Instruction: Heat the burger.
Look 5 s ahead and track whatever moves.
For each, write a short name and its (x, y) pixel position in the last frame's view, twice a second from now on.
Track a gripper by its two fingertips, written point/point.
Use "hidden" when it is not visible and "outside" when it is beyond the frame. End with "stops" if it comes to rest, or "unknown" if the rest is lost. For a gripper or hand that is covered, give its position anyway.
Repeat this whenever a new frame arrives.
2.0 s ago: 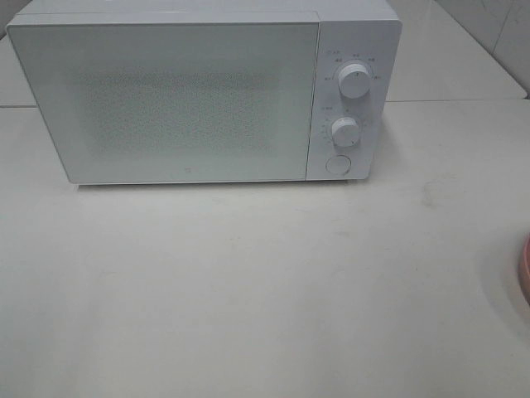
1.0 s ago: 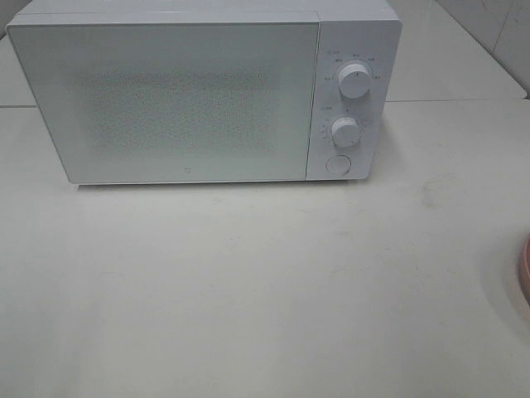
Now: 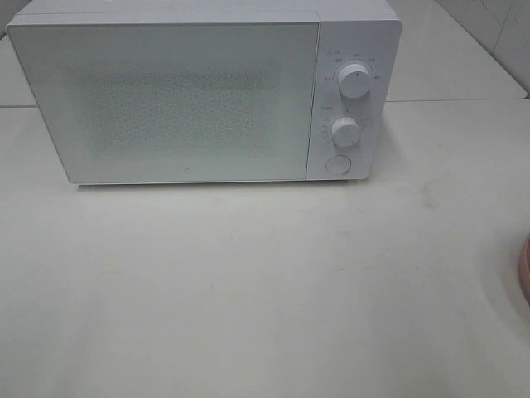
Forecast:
black robot gripper: outside outside (498, 112)/(527, 110) (466, 121)/(522, 114) (426, 138)/(498, 129) (393, 160)/(464, 153) (374, 179)/(445, 175) (370, 176)/(433, 175) (391, 173)/(421, 180) (388, 204)/(399, 210) (376, 205)/(384, 211)

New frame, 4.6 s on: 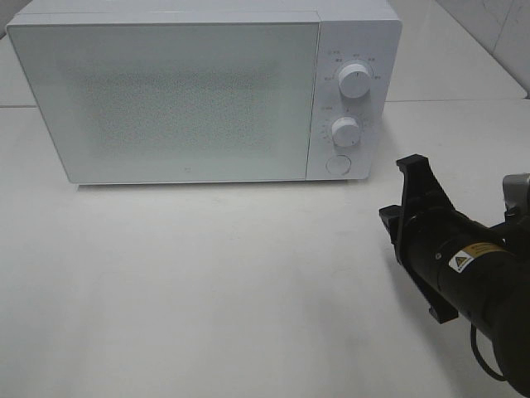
white microwave door: (172, 101) (172, 101) (172, 101) (172, 101) (172, 101) (172, 101) (172, 102) (172, 102) (170, 115) (147, 147) (123, 175)
black robot gripper: (386, 211)/(394, 217) (374, 204)/(381, 210) (362, 196)/(368, 202) (353, 187)/(359, 193) (346, 178)/(351, 183) (339, 169)/(343, 174) (336, 165)/(340, 170) (335, 163)/(339, 168) stops

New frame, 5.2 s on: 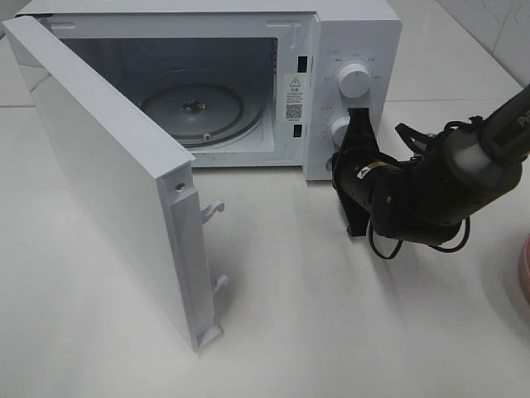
black robot gripper: (336, 160)/(340, 165) (325, 156)/(330, 162) (320, 187)/(327, 190) (342, 215)/(350, 217) (402, 242)/(412, 244) (470, 256)/(482, 256) (523, 270)/(528, 265) (513, 285)/(528, 272) (498, 303)/(528, 284) (490, 312)/(528, 291) (519, 308)/(528, 295)

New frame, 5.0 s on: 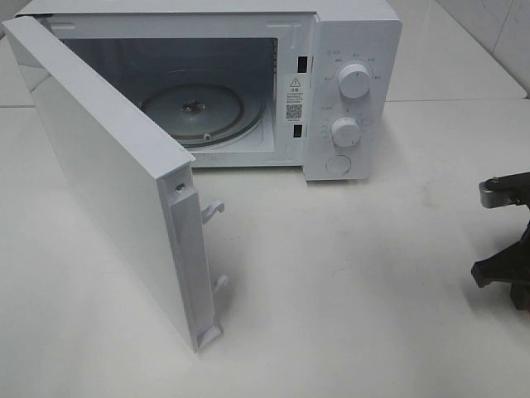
pink plate: hidden hidden hidden hidden hidden hidden (526, 209) (515, 211) (486, 216) (454, 222) (415, 220)
burger: hidden hidden hidden hidden hidden hidden hidden (526, 164) (492, 175) (452, 183) (397, 179)
black robot gripper: (519, 308)/(528, 295) (523, 308)/(528, 299) (528, 295)/(528, 289) (527, 295)/(528, 286) (528, 265)/(528, 257) (528, 257)/(528, 247) (528, 242)/(528, 231) (519, 229)/(525, 213) (515, 215)/(523, 191) (496, 217)/(502, 192) (455, 213)/(457, 192)

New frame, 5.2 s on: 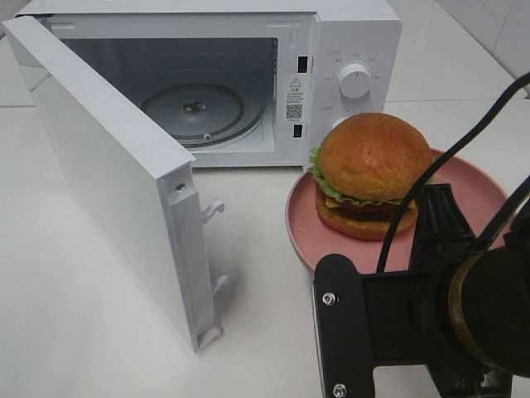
pink plate: (398, 217) (361, 206) (324, 196) (307, 186) (317, 179) (312, 192) (302, 208) (296, 203) (272, 180) (248, 163) (226, 155)
burger: (372, 176) (332, 164) (293, 152) (273, 143) (284, 139) (278, 156) (272, 175) (267, 172) (244, 149) (224, 133) (203, 129)
black robot gripper: (436, 208)/(436, 187) (403, 194)/(402, 175) (370, 180)/(368, 162) (354, 167)/(352, 149) (365, 155)/(362, 138) (362, 163)/(359, 146) (357, 174)/(354, 158) (353, 169)/(351, 154) (322, 141)/(319, 127) (292, 124)/(290, 109) (266, 113)/(264, 99)

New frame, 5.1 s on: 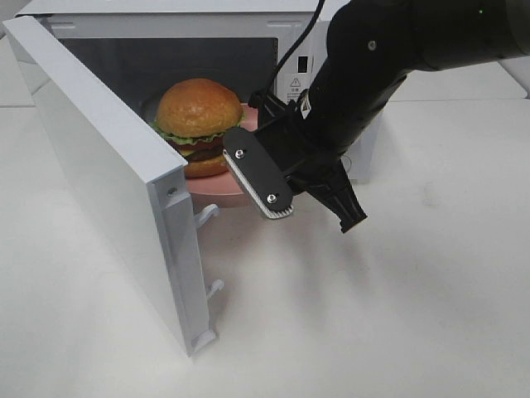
pink plate: (221, 153) (203, 136) (195, 124) (193, 117) (191, 110) stops
burger: (199, 128) (180, 111) (172, 99) (170, 92) (168, 85) stops
black robot gripper: (261, 111)/(258, 97) (238, 93)/(236, 80) (229, 83)/(227, 70) (221, 79)/(219, 66) (214, 76)/(211, 63) (208, 77)/(206, 63) (208, 86)/(204, 62) (209, 109)/(205, 56) (216, 142)/(215, 51) (235, 154)/(238, 45) (255, 158)/(262, 36)

